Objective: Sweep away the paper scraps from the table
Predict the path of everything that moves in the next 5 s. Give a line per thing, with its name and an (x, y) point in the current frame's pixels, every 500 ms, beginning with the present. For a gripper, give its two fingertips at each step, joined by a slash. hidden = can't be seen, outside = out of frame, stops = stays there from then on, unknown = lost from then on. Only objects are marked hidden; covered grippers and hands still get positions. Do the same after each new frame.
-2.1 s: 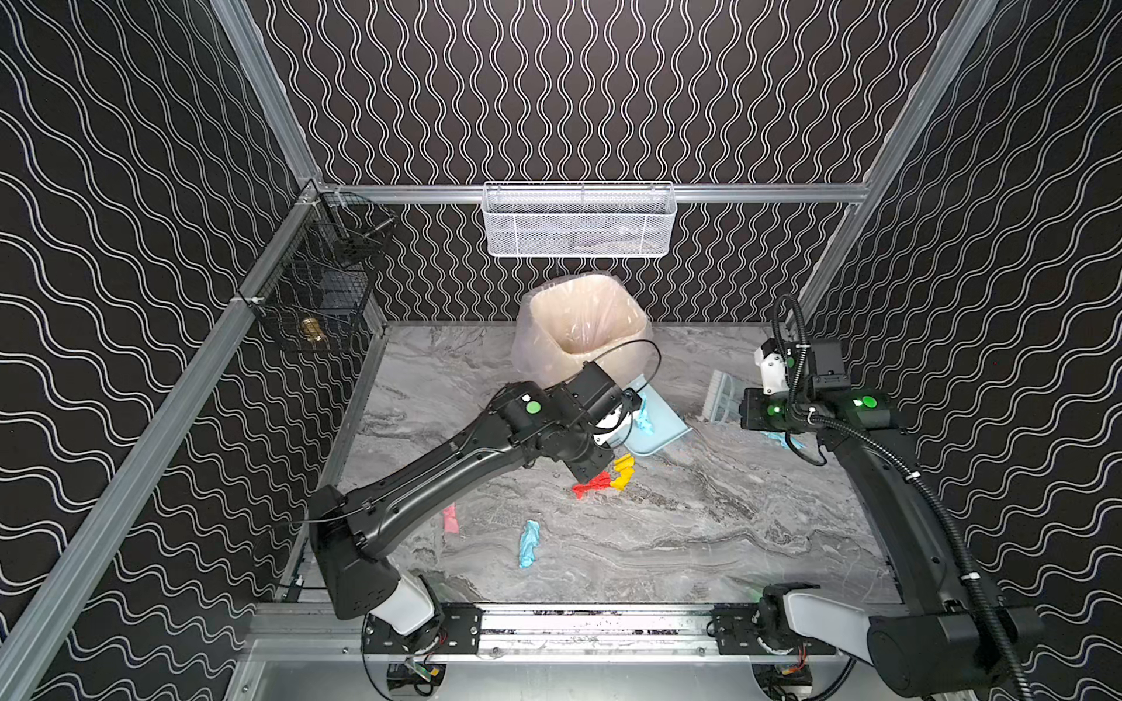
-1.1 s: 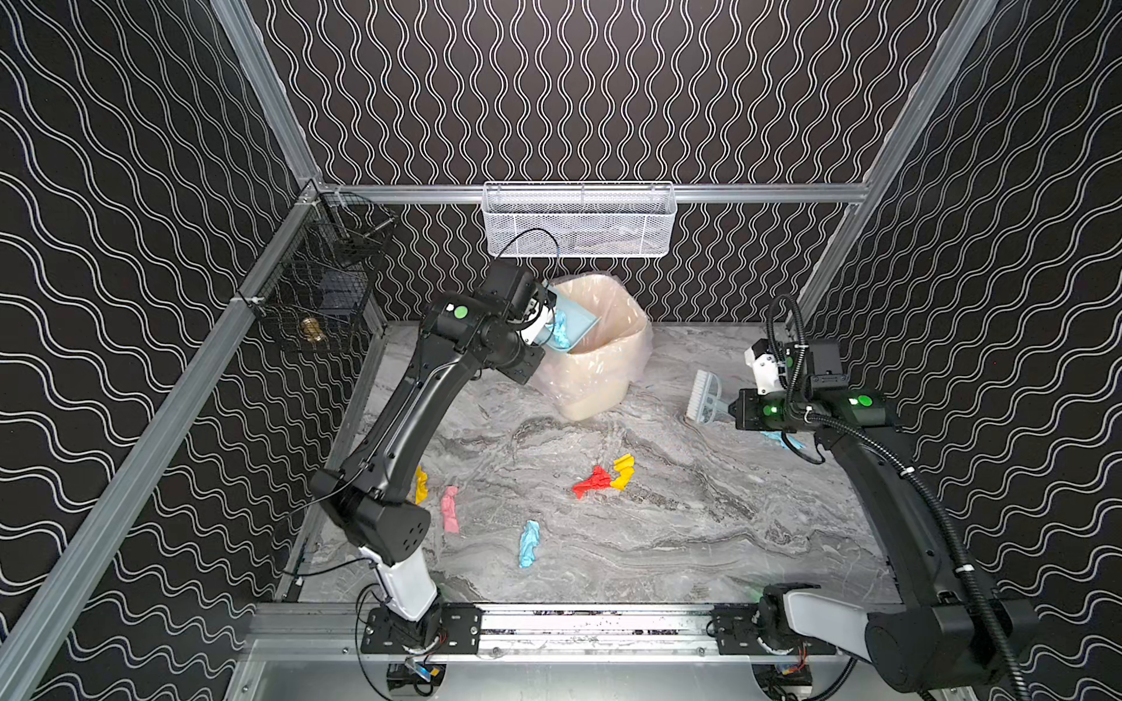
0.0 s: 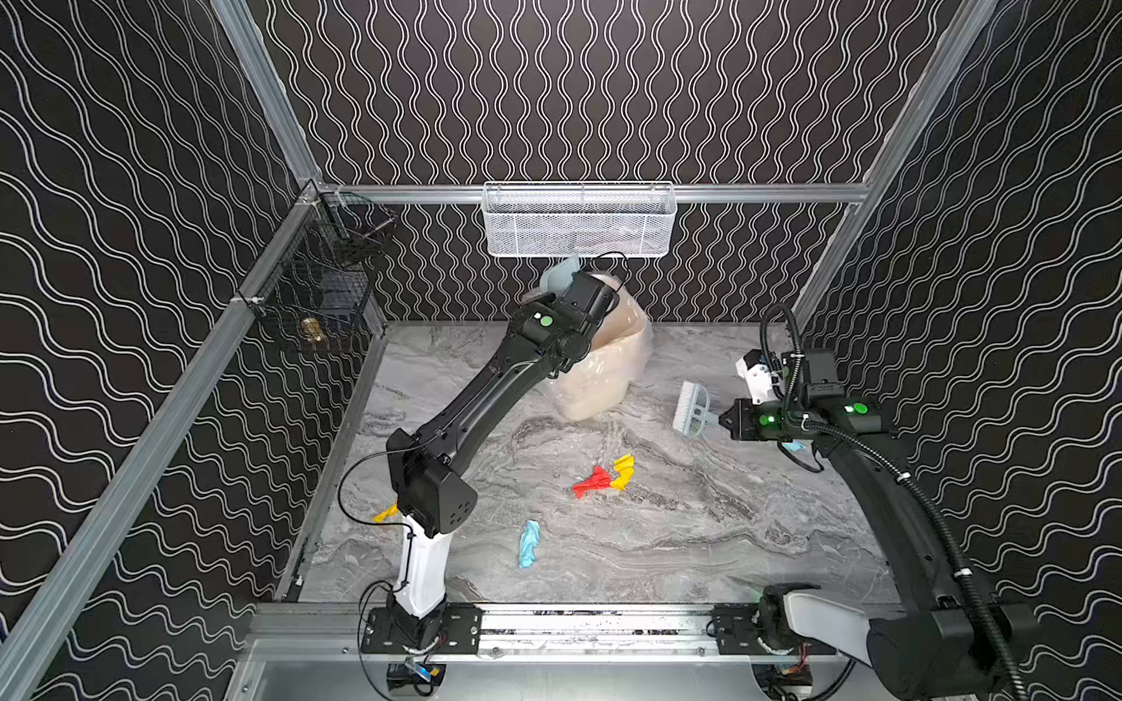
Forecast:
light blue dustpan: (561, 284) (593, 277) (625, 349) (658, 420) (656, 452) (648, 467) (635, 482) (636, 520) (642, 526) (647, 518) (649, 515)
light blue hand brush: (699, 412) (731, 410) hidden hidden hidden hidden hidden (684, 442) (689, 454) (677, 461) (682, 451)
pink paper scrap: hidden hidden hidden (756, 410) (747, 415) (723, 433) (682, 478) (668, 484) (668, 484) (669, 491) (661, 503)
robot's left gripper: (521, 308)/(525, 318) (545, 313)/(550, 323) (586, 385)/(594, 394) (611, 455)/(618, 465) (605, 482)/(611, 491) (598, 493)/(604, 502) (585, 508)/(591, 517) (587, 539)/(593, 549) (594, 539)/(600, 549) (599, 531)/(606, 540) (601, 529)/(607, 538)
robot's right gripper: (723, 418)/(725, 418) (745, 418)/(747, 418) (787, 396)/(790, 396) (793, 389)/(794, 388) (770, 395)/(772, 395) (727, 417)/(728, 416) (679, 460)/(680, 458) (695, 442)/(697, 441) (696, 453)/(698, 452) (689, 459)/(690, 458) (670, 466)/(671, 465)

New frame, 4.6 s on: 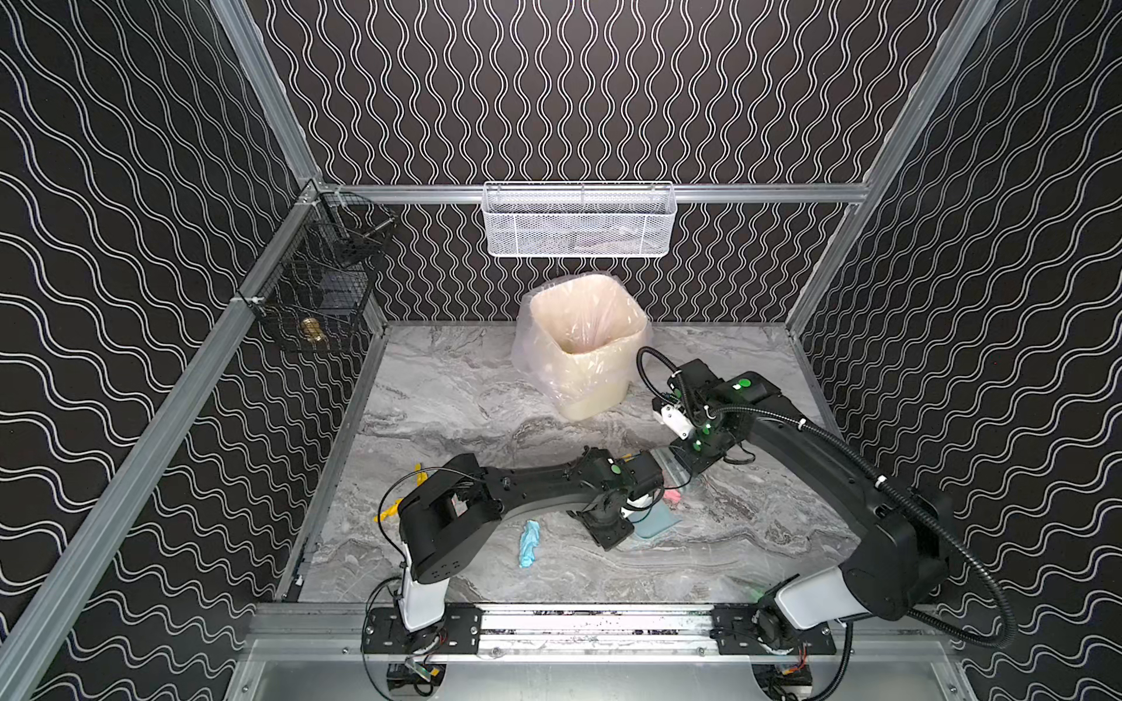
light blue dustpan: (649, 517) (649, 514) (637, 481) (618, 428) (579, 370) (542, 320) (548, 302) (560, 294) (576, 292) (589, 285) (606, 307)
light blue hand brush: (675, 463) (684, 448) (690, 435) (694, 425) (694, 421) (690, 421) (685, 421) (682, 422) (694, 421) (723, 418) (758, 417)
pink paper scrap: (670, 492) (658, 506) (640, 482) (617, 432) (578, 380) (542, 334) (542, 321) hidden hidden hidden hidden
robot's left gripper: (599, 529)/(606, 538) (600, 529)/(607, 538) (600, 519)/(608, 528) (579, 480)/(588, 489) (516, 416)/(527, 422) (494, 358)/(504, 364) (507, 341)/(515, 349) (526, 323)/(530, 333) (536, 309)/(536, 320) (532, 295)/(532, 305) (550, 332)/(557, 342)
robot's right gripper: (685, 460)/(686, 459) (673, 463)/(675, 462) (723, 424)/(725, 424) (720, 425)/(721, 424) (717, 423)/(718, 423) (713, 424)/(715, 423) (711, 427)/(713, 427) (709, 428)/(710, 427) (709, 428)/(711, 428) (715, 427)/(717, 426) (775, 423)/(777, 423)

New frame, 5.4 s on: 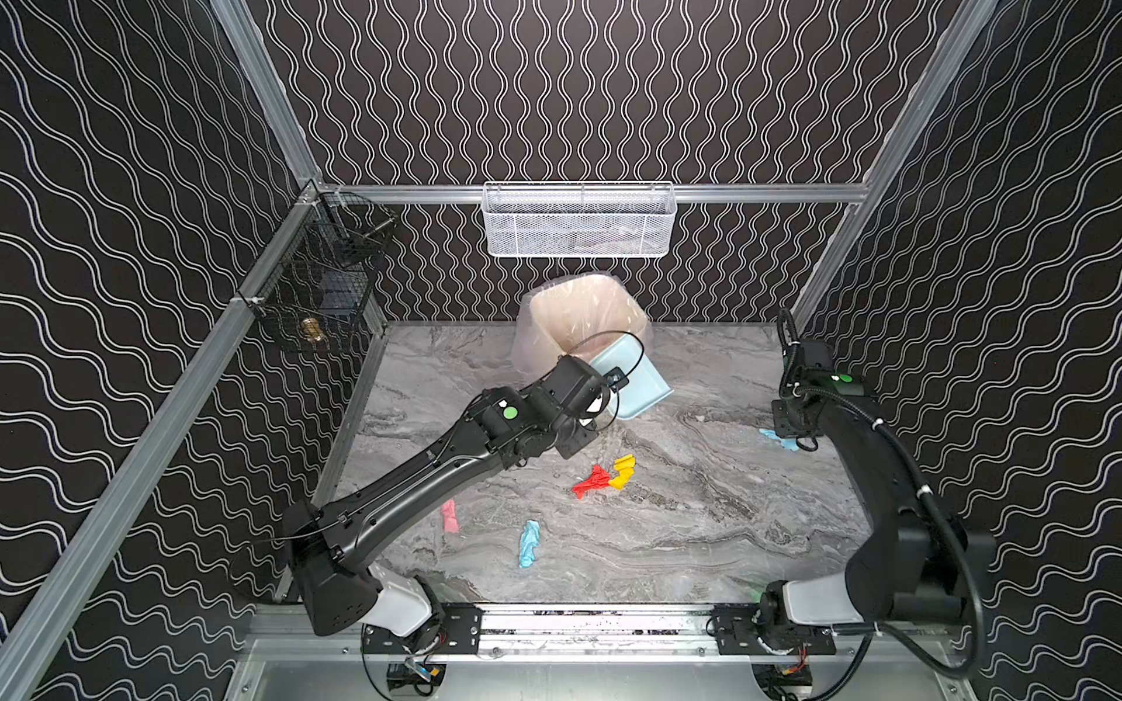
light blue dustpan: (628, 380) (633, 422) (625, 436) (622, 455) (622, 484) (626, 512) (628, 536) (634, 539) (635, 538) (631, 529) (617, 475)
light blue hand brush: (794, 422) (808, 438) (780, 447) (749, 445) (726, 427) (693, 464) (687, 473) (677, 482) (667, 481) (662, 471) (682, 439)
blue paper scrap: (780, 438) (780, 438) (753, 441) (733, 446) (730, 447) (700, 486) (667, 507) (666, 508) (653, 522) (633, 534) (619, 478)
robot's left gripper: (575, 410)/(582, 420) (579, 452)/(586, 462) (573, 467)/(580, 476) (572, 478)/(579, 487) (573, 507)/(579, 516) (574, 536)/(581, 546) (574, 558)/(581, 567) (585, 556)/(592, 566) (585, 556)/(592, 566) (585, 552)/(592, 561) (573, 522)/(581, 532)
robot's right gripper: (806, 425)/(808, 424) (813, 430)/(815, 429) (777, 438)/(779, 437) (754, 441)/(756, 440) (743, 422)/(745, 421) (703, 461)/(704, 459) (689, 465)/(691, 464) (692, 480)/(694, 479) (657, 494)/(658, 493) (683, 460)/(684, 459) (709, 436)/(710, 435)

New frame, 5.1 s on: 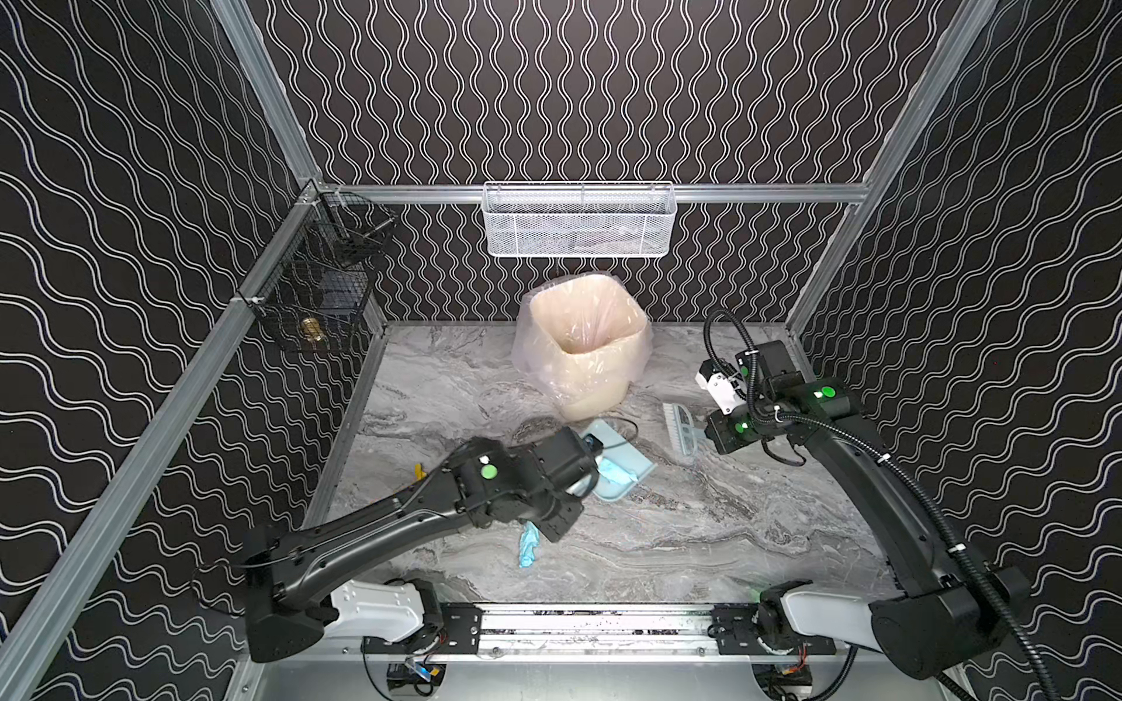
light blue dustpan: (614, 461) (533, 380) (546, 327) (555, 312) (561, 289) (579, 282) (568, 287) (550, 375) (565, 448) (584, 484) (597, 511)
light blue hand brush: (687, 431) (698, 421) (694, 417) (691, 417) (690, 417) (689, 417) (672, 434) (638, 461) (633, 456) (665, 450) (684, 442)
blue paper scrap: (615, 463) (535, 384) (545, 335) (552, 324) hidden hidden hidden hidden hidden hidden hidden
red paper scrap: hidden (593, 480) (593, 480) (593, 480) (593, 480) (593, 480) (593, 480) (593, 480) (601, 479) (625, 475) (626, 475)
yellow paper scrap: hidden (622, 471) (622, 471) (622, 471) (622, 471) (622, 471) (622, 471) (622, 472) (632, 475) (660, 474) (663, 473)
robot's left gripper: (560, 502)/(569, 511) (491, 427)/(502, 433) (501, 364)/(512, 370) (512, 337)/(520, 345) (526, 317)/(530, 327) (540, 303)/(540, 313) (517, 297)/(523, 307) (501, 433)/(510, 441) (519, 487)/(528, 494) (539, 517)/(548, 524) (549, 544)/(558, 551)
robot's right gripper: (708, 431)/(710, 430) (717, 426)/(719, 425) (714, 421)/(716, 420) (713, 424)/(715, 423) (712, 423)/(714, 423) (712, 424)/(713, 423) (698, 436)/(700, 436) (658, 458)/(660, 458) (649, 452)/(651, 452) (684, 451)/(686, 450) (699, 441)/(701, 441)

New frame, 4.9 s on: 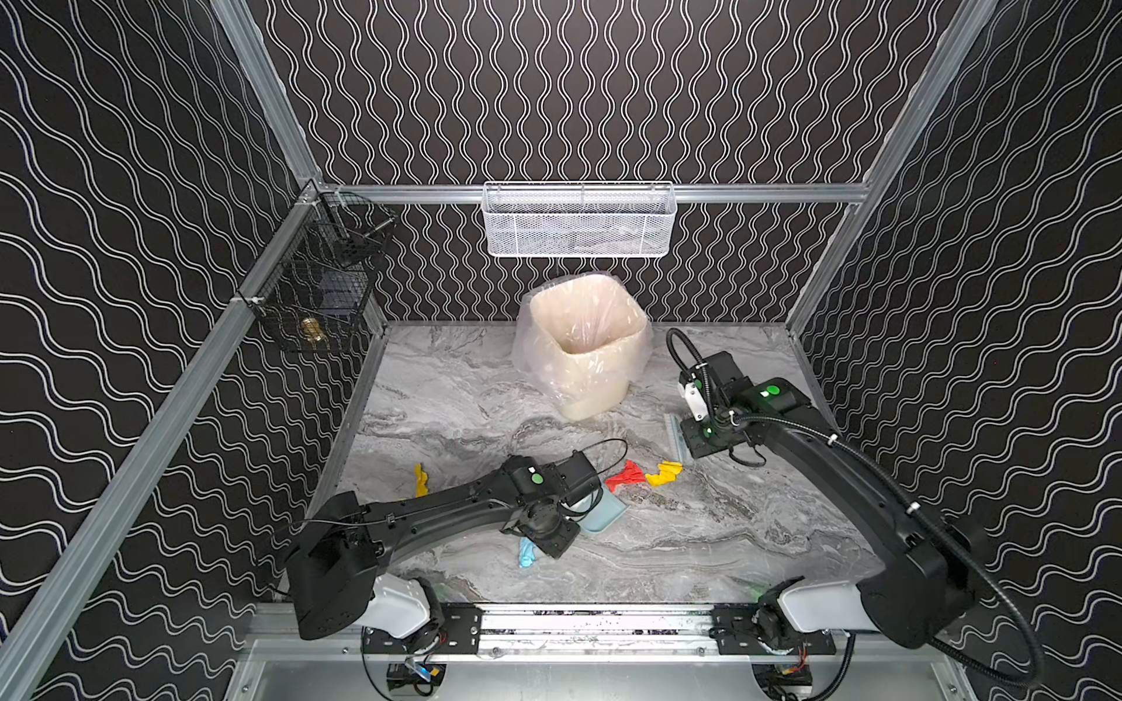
light blue dustpan: (596, 508) (600, 518) (609, 515) (616, 513) (622, 522) (629, 535) (636, 534) (634, 533) (633, 533) (629, 531) (625, 520)
light blue hand brush: (682, 438) (689, 453) (668, 456) (662, 451) (683, 455) (686, 462) (678, 474) (666, 467) (675, 483) (651, 492) (662, 473)
red paper scrap: (626, 475) (626, 475) (625, 478) (625, 493) (631, 506) (638, 517) (641, 520) (631, 526) (626, 529) (624, 527) (619, 515)
yellow paper scrap: (663, 473) (663, 473) (652, 485) (654, 499) (662, 505) (667, 507) (666, 511) (658, 522) (654, 528) (644, 530) (638, 522)
robot's left gripper: (550, 537)/(558, 544) (552, 548)/(560, 555) (561, 543)/(569, 550) (569, 540)/(577, 547) (569, 551)/(577, 559) (579, 558)/(586, 566) (583, 561)/(590, 569) (583, 559)/(590, 568) (586, 558)/(593, 566) (585, 557)/(592, 565) (579, 548)/(586, 555)
robot's right gripper: (694, 438)/(696, 437) (701, 451)/(703, 450) (679, 453)/(681, 453) (659, 450)/(661, 449) (691, 454)/(692, 453) (694, 452)/(696, 451) (679, 474)/(681, 474) (655, 489)/(657, 489) (684, 480)/(686, 480) (652, 499)/(654, 498) (671, 474)/(673, 473)

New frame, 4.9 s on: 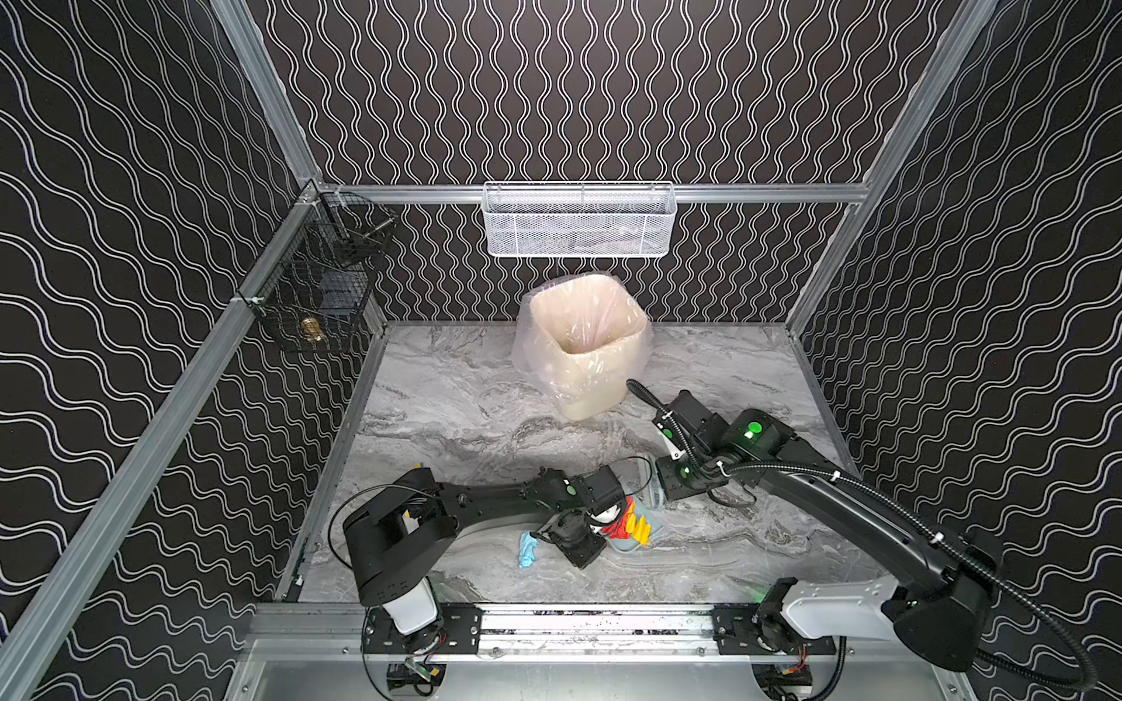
light blue dustpan: (624, 526) (615, 489) (549, 420) (516, 357) (529, 303) (552, 285) (567, 308) (576, 289) (575, 285) (562, 311) (538, 365)
light blue hand brush: (654, 482) (687, 446) (686, 439) (686, 441) (680, 443) (677, 447) (672, 449) (668, 447) (655, 447) (635, 456) (615, 473)
red paper scrap: (619, 520) (607, 485) (546, 421) (516, 362) (529, 308) (549, 292) (570, 314) hidden hidden hidden hidden
yellow paper scrap: (638, 528) (625, 492) (567, 427) (537, 368) (550, 314) (568, 300) (578, 324) hidden hidden hidden hidden
robot's left gripper: (580, 551)/(587, 558) (573, 528)/(581, 535) (514, 472)/(524, 476) (479, 407)/(490, 410) (506, 357)/(515, 358) (520, 329)/(529, 333) (521, 327)/(529, 335) (530, 311)/(533, 320) (526, 299)/(530, 309) (525, 367)/(535, 373) (499, 440)/(511, 442)
robot's right gripper: (666, 480)/(668, 479) (700, 452)/(702, 451) (704, 443)/(705, 443) (708, 448)/(710, 448) (705, 452)/(707, 451) (701, 453)/(703, 453) (697, 454)/(699, 453) (693, 450)/(694, 450) (686, 436)/(688, 435) (666, 450)/(667, 450) (622, 470)/(624, 469)

